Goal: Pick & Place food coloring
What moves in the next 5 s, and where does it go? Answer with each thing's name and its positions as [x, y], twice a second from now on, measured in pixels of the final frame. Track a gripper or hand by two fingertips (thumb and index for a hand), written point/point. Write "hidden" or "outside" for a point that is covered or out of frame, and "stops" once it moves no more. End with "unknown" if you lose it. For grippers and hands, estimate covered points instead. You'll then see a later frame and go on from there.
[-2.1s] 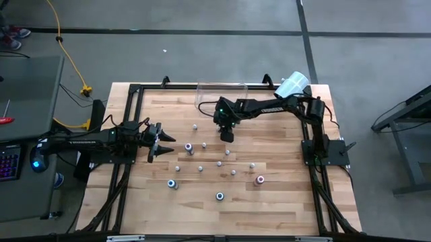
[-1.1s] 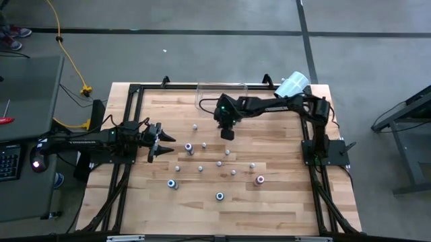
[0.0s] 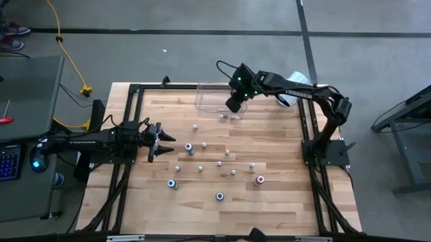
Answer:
right gripper: [230, 93]/[234, 96] [234, 103]/[238, 106] [235, 105]/[239, 108] [234, 104]/[240, 108] [225, 102]/[233, 107] [210, 106]/[220, 108] [209, 124]/[219, 128] [204, 131]/[212, 137] [198, 135]/[205, 142] stops

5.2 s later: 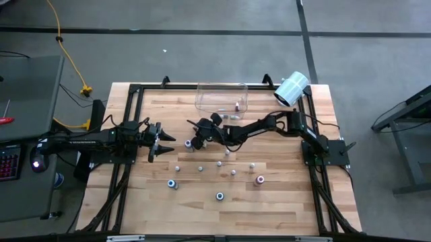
right gripper: [195, 135]/[202, 143] [195, 136]/[202, 143] [195, 136]/[202, 143] [195, 136]/[203, 143] [196, 135]/[204, 142] [196, 133]/[205, 138] [195, 131]/[205, 132] [194, 129]/[204, 127] [191, 132]/[201, 128] stops

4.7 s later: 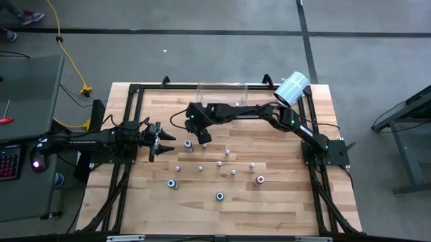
right gripper: [191, 131]/[201, 128] [190, 130]/[200, 127] [191, 130]/[200, 127] [192, 129]/[198, 127] [193, 128]/[197, 127] [193, 128]/[197, 127] [192, 124]/[196, 124] [189, 116]/[194, 116] [195, 95]/[199, 97] [210, 93]/[215, 96] [220, 97]/[225, 100]

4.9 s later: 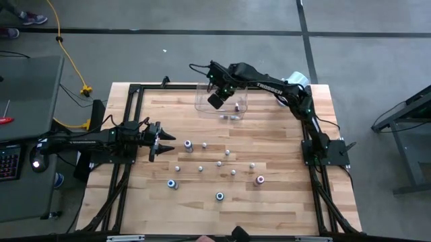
right gripper: [219, 96]/[223, 99] [227, 102]/[231, 105] [229, 104]/[233, 107] [228, 104]/[233, 107] [227, 104]/[233, 108] [226, 103]/[233, 108] [221, 101]/[231, 106] [215, 102]/[228, 105] [216, 112]/[230, 111] [213, 127]/[227, 127] [205, 143]/[218, 141]
human hand: outside [224, 241]/[233, 239] [230, 239]/[235, 235] [230, 238]/[235, 234] [230, 237]/[235, 233] [231, 237]/[236, 234] [238, 241]/[246, 238] outside outside outside outside

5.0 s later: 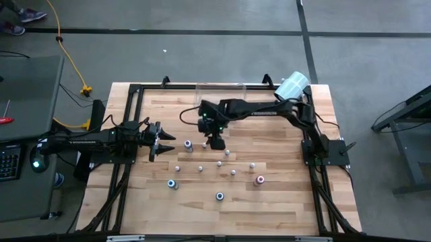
right gripper: [205, 143]/[218, 141] [205, 145]/[217, 143] [204, 147]/[215, 143] [204, 149]/[214, 144] [204, 149]/[213, 144] [203, 149]/[211, 144] [203, 148]/[210, 144] [202, 147]/[206, 144] [203, 141]/[207, 139] [212, 115]/[217, 115] [220, 94]/[225, 97]

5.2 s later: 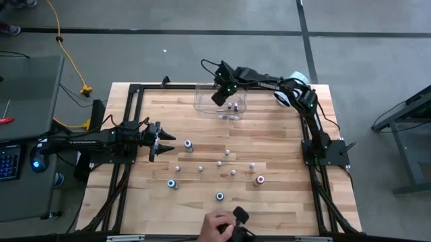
right gripper: [221, 95]/[226, 97] [222, 100]/[226, 103] [221, 101]/[227, 105] [220, 100]/[227, 105] [223, 106]/[232, 111] [232, 123]/[241, 125] [240, 138]/[249, 140] [245, 149]/[254, 153] [249, 156]/[257, 162] [248, 161]/[256, 167] [248, 162]/[256, 168]
human hand: [231, 227]/[236, 221] [229, 232]/[233, 227] [228, 234]/[232, 230] [228, 234]/[232, 229] [228, 234]/[232, 229] outside outside outside outside outside outside

